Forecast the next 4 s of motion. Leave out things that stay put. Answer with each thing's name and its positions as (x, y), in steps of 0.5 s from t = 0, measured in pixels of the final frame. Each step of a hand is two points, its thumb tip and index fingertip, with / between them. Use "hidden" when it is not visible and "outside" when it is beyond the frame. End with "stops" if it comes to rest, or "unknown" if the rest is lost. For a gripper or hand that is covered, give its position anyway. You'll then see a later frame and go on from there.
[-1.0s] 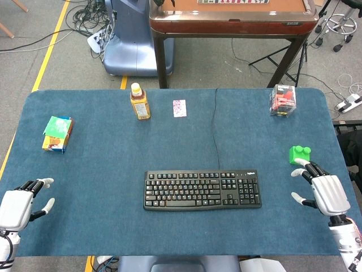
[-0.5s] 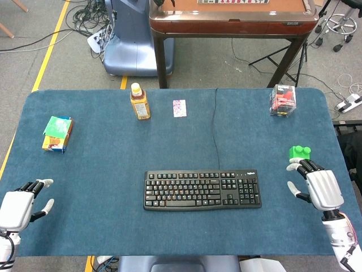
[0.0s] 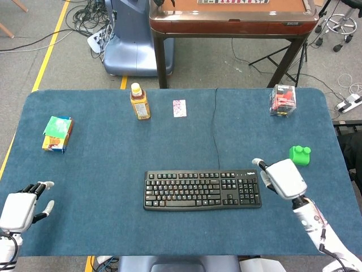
left hand: (53, 202)/(53, 184) (50, 200)/(50, 186) (47, 199)/(47, 188) (43, 199)/(42, 188) (40, 198)/(40, 188) (38, 197)/(37, 187) (36, 196)/(35, 186) (37, 197)/(37, 187) (41, 198)/(41, 188)
right hand: (262, 173)/(253, 162) (231, 183)/(219, 175) (219, 193)/(207, 187) (217, 196)/(205, 191) (220, 198)/(209, 194) (221, 199)/(210, 196) (221, 199)/(210, 196) (228, 199)/(216, 193) (251, 193)/(238, 182)

